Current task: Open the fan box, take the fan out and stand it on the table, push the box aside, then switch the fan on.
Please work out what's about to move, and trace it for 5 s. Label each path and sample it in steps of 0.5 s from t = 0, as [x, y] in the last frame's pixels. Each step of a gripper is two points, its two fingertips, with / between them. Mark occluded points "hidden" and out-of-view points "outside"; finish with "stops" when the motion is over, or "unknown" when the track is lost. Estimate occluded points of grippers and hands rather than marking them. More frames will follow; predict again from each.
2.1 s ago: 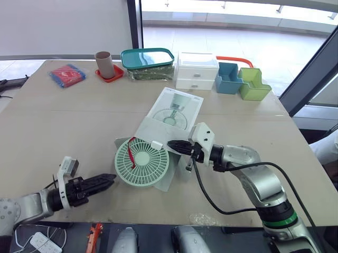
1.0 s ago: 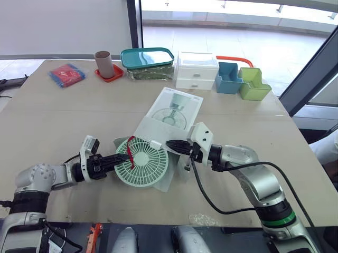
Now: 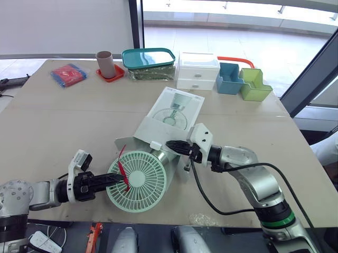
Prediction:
mint green desk fan: [144, 172] [142, 171] [142, 171] [142, 171] [142, 171] [142, 171] [145, 172] [149, 172] [149, 166] [145, 145] [138, 137]
white cardboard fan box: [166, 132] [166, 132] [166, 132] [166, 132] [166, 132] [166, 132] [166, 132] [166, 132] [166, 132] [165, 123] [165, 124]
left gripper: [124, 177]/[121, 181] [120, 171]/[116, 175] [106, 133]/[113, 152] [106, 134]/[113, 158] [110, 147]/[112, 173] [118, 160]/[115, 184] [134, 167]/[128, 186] [137, 171]/[132, 185] [135, 165]/[132, 178] [124, 140]/[125, 161] [110, 135]/[127, 151]
right gripper: [166, 142]/[165, 144] [165, 142]/[165, 144] [165, 142]/[165, 144] [170, 139]/[167, 150] [176, 137]/[169, 158] [179, 139]/[171, 165] [179, 140]/[172, 167] [181, 140]/[174, 167] [181, 139]/[173, 166] [180, 132]/[171, 157] [184, 124]/[174, 147]

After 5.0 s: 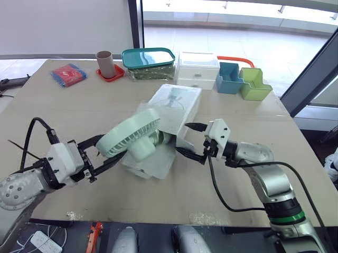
mint green desk fan: [138, 137] [124, 127] [111, 117] [97, 108] [86, 104] [88, 103] [93, 104] stops
left gripper: [110, 135]/[127, 151] [99, 122]/[115, 135] [88, 108]/[103, 119] [77, 95]/[90, 103] [66, 94]/[79, 99] [69, 91]/[82, 96] [74, 94]/[90, 98] [73, 104]/[96, 109] [71, 110]/[93, 117] [74, 122]/[95, 129] [104, 149]/[117, 165]
right gripper: [184, 124]/[174, 147] [182, 124]/[171, 146] [180, 123]/[169, 145] [178, 122]/[167, 144] [177, 123]/[166, 144] [177, 123]/[166, 145] [178, 124]/[167, 145] [180, 124]/[169, 145] [181, 125]/[169, 146] [181, 125]/[170, 146] [186, 126]/[173, 146]

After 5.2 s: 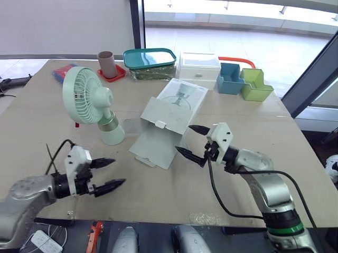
white cardboard fan box: [167, 119] [167, 119] [167, 119] [169, 119] [171, 125] [201, 130] [247, 133] [249, 132] stops
left gripper: [116, 160]/[126, 180] [135, 151]/[143, 173] [142, 150]/[148, 172] [144, 150]/[152, 172] [146, 150]/[155, 172] [150, 150]/[158, 172] [156, 154]/[163, 178] [161, 160]/[165, 186] [160, 156]/[164, 181] [158, 153]/[164, 176] [150, 148]/[160, 168]
right gripper: [188, 126]/[175, 146] [187, 131]/[168, 145] [186, 134]/[168, 140] [184, 135]/[180, 137] [195, 137]/[191, 138] [227, 144]/[224, 146] [268, 153]/[265, 155] [270, 153]/[264, 158] [266, 158]/[255, 172] [263, 164]/[246, 186] [218, 159]/[206, 184]

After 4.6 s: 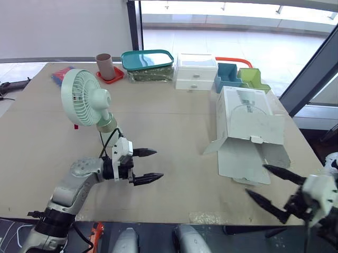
left gripper: [157, 152]/[164, 174] [148, 147]/[159, 167] [120, 143]/[138, 156] [91, 141]/[116, 148] [74, 127]/[103, 132] [65, 112]/[96, 115] [67, 107]/[95, 107] [72, 105]/[97, 106] [73, 105]/[99, 106] [76, 106]/[97, 107] [78, 107]/[96, 108]
right gripper: [262, 165]/[245, 189] [211, 157]/[199, 181] [193, 152]/[183, 176] [190, 147]/[180, 170] [190, 142]/[180, 165] [190, 141]/[181, 164] [190, 142]/[181, 165] stops

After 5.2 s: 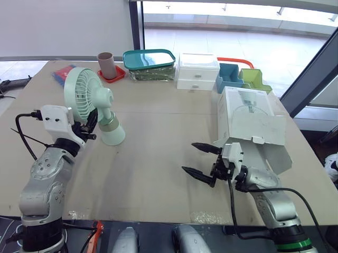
mint green desk fan: [95, 104] [117, 111] [140, 121] [142, 121] [143, 120] [144, 119] [142, 121] stops
left gripper: [78, 107]/[97, 108] [102, 115]/[120, 117] [125, 123]/[143, 127] [127, 124]/[144, 127] [127, 123]/[145, 126] [128, 121]/[146, 125] [126, 123]/[144, 127] [125, 123]/[143, 126] stops
right gripper: [191, 144]/[182, 167] [191, 144]/[182, 167] [191, 145]/[182, 168] [191, 145]/[181, 167] [166, 129]/[156, 145] [161, 123]/[149, 137] [157, 125]/[147, 134] [154, 127]/[147, 133] stops

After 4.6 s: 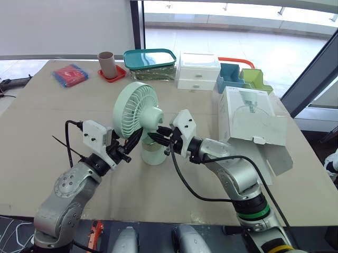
mint green desk fan: [140, 120] [141, 121] [142, 121] [145, 122] [160, 123] [161, 141] [155, 145] [150, 146] [149, 149] stops
left gripper: [125, 123]/[143, 127] [124, 121]/[144, 129] [122, 120]/[145, 132] [120, 123]/[144, 138] [117, 141]/[134, 160] [129, 155]/[140, 176] [136, 165]/[140, 177] [140, 171]/[141, 175] [143, 170]/[144, 174] [145, 170]/[146, 174] [146, 170]/[147, 174]
right gripper: [154, 127]/[147, 133] [154, 128]/[148, 134] [155, 128]/[148, 134] [157, 129]/[151, 135] [168, 130]/[164, 136] [169, 145]/[166, 153] [162, 150]/[160, 157] [158, 152]/[156, 159] [157, 154]/[155, 161] stops

